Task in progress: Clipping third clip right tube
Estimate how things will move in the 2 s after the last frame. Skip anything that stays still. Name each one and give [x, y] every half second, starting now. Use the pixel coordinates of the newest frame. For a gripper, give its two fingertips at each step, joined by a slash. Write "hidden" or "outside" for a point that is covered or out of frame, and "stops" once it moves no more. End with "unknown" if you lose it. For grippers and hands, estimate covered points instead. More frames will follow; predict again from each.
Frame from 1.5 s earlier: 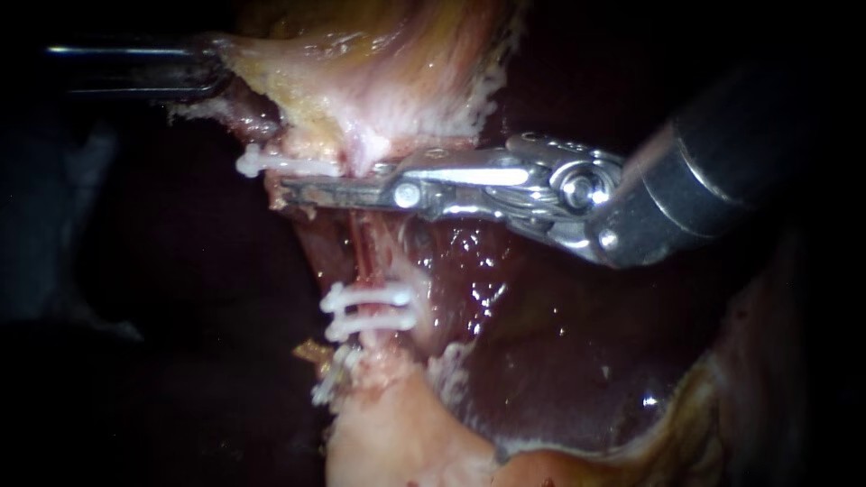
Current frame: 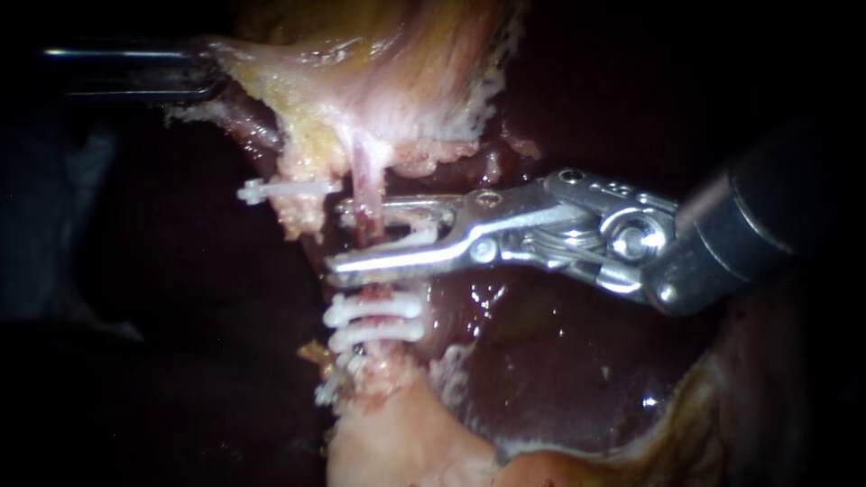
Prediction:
white surgical clip: [390, 235] [330, 237] [302, 241] [304, 244] [313, 245]
reddish tissue tube: [372, 252] [345, 253] [333, 256] [337, 259] [345, 260]
right gripper: [329, 273]/[337, 210] [268, 273]/[279, 211] [237, 277]/[253, 215] [238, 277]/[253, 220] [248, 273]/[257, 225]

